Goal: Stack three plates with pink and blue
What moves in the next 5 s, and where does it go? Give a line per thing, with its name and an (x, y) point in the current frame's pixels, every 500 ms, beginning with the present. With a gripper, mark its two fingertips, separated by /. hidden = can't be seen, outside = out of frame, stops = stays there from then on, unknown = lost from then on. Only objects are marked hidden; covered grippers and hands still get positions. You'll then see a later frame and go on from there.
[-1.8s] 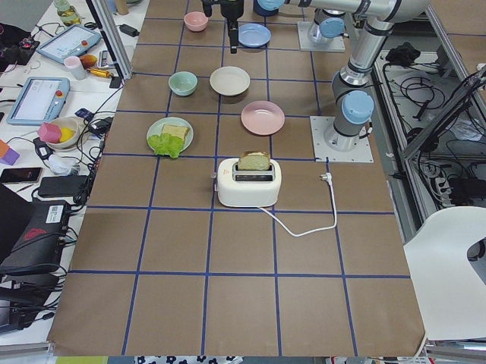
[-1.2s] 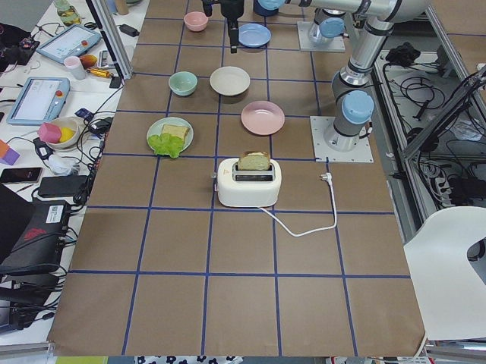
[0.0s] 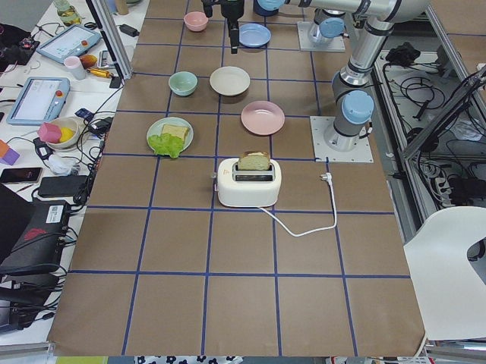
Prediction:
pink plate: (263, 118) (263, 118) (263, 118) (263, 118) (263, 118) (263, 118) (263, 118) (263, 119) (260, 115) (249, 100) (238, 85)
left gripper: (234, 54)/(234, 49) (235, 54)/(235, 50) (236, 56)/(236, 51) (239, 62)/(238, 57) (248, 77)/(247, 72) (255, 89)/(254, 84) (258, 96)/(258, 92) (262, 102)/(261, 99) (261, 102)/(261, 100) (250, 85)/(250, 83) (238, 68)/(238, 66)

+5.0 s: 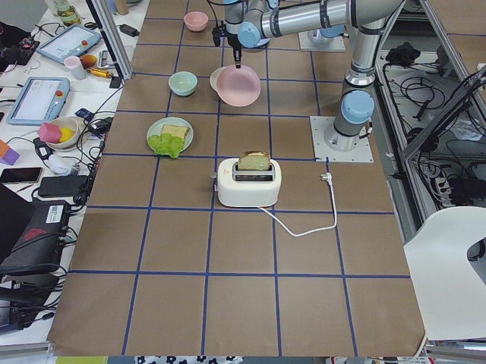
pink plate: (238, 85) (234, 77) (230, 71) (231, 75) (230, 77) stops
left gripper: (238, 68)/(238, 66) (234, 61)/(234, 59) (229, 54)/(229, 52) (230, 59)/(230, 57) (228, 59)/(228, 56) (226, 59)/(226, 54) (228, 52)/(228, 48) (230, 47)/(230, 43) (229, 50)/(229, 46) (229, 53)/(229, 49) (229, 54)/(229, 50)
right gripper: (234, 24)/(234, 21) (234, 24)/(234, 21) (234, 24)/(234, 21) (236, 22)/(236, 19) (241, 20)/(241, 17) (247, 18)/(247, 15) (250, 23)/(250, 19) (252, 27)/(252, 23) stops

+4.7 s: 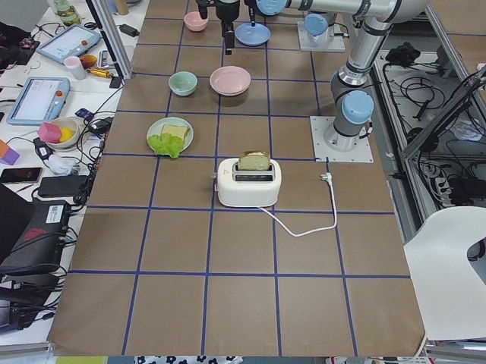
blue plate: (252, 34) (252, 35) (251, 35) (246, 36) (239, 36) (231, 50) (227, 62) (228, 67) (229, 72) (230, 74) (230, 77)
right gripper: (253, 27)/(253, 24) (253, 26)/(253, 24) (253, 25)/(253, 23) (249, 25)/(249, 23) (244, 26)/(244, 23) (234, 38)/(234, 36) (230, 48)/(230, 46) (233, 54)/(233, 51) (237, 60)/(237, 57) (233, 51)/(233, 48) (228, 42)/(228, 38)

